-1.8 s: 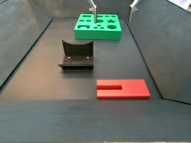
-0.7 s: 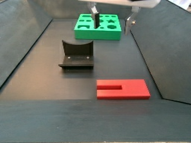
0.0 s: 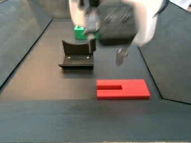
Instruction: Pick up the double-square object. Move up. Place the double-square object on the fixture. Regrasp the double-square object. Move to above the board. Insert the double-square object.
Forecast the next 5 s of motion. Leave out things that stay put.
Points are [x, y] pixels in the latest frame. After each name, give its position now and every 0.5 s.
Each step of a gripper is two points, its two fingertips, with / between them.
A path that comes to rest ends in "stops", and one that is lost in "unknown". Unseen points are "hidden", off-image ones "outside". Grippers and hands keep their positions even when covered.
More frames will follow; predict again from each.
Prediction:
red double-square object: [123, 89] [123, 89] [123, 89] [123, 89] [122, 89] [122, 88] [122, 83] [123, 81] [125, 80] [126, 74] [127, 66]
gripper: [94, 53]/[117, 63] [94, 72]/[112, 87] [98, 76]/[112, 94] [101, 77]/[113, 94] [106, 75]/[110, 94] [107, 77]/[109, 96] [106, 74]/[107, 91] [106, 78]/[107, 86] [109, 76]/[110, 84] [109, 71]/[109, 79] [109, 62]/[110, 70]

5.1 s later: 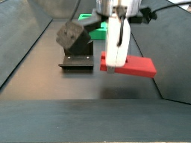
red double-square object: [127, 64] [132, 51] [130, 34] [113, 7] hidden hidden [78, 7] [77, 4] [77, 4] [77, 21] [79, 37]
gripper: [109, 60]/[110, 68] [111, 48]/[111, 56] [113, 32]/[114, 39] [92, 6]/[95, 10] outside outside [66, 9]/[78, 12] [69, 17]/[82, 19] [69, 18]/[82, 18] [72, 33]/[83, 32] [73, 50]/[83, 50]

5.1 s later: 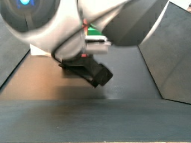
red double-square object: [79, 40] [78, 43] [77, 45] stops
gripper: [73, 53]/[83, 53] [72, 58]/[82, 58] [65, 51]/[87, 51] [62, 36]/[86, 36] [59, 15]/[84, 14] outside outside outside outside outside outside

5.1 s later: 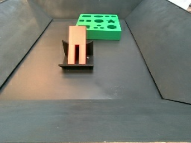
red double-square object: [77, 45] [77, 45] [77, 45] [76, 41] [67, 22] [59, 4] [55, 0] hidden hidden hidden hidden
gripper: outside [65, 15]/[89, 13] [67, 31]/[88, 30] [71, 33]/[81, 33] [62, 13]/[73, 14] outside outside outside outside outside outside

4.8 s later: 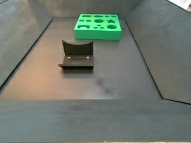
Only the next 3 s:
red double-square object: hidden hidden [91, 0] [86, 3] [82, 5] [85, 6] [88, 13]
gripper: outside outside outside outside outside outside [84, 4]/[91, 5]

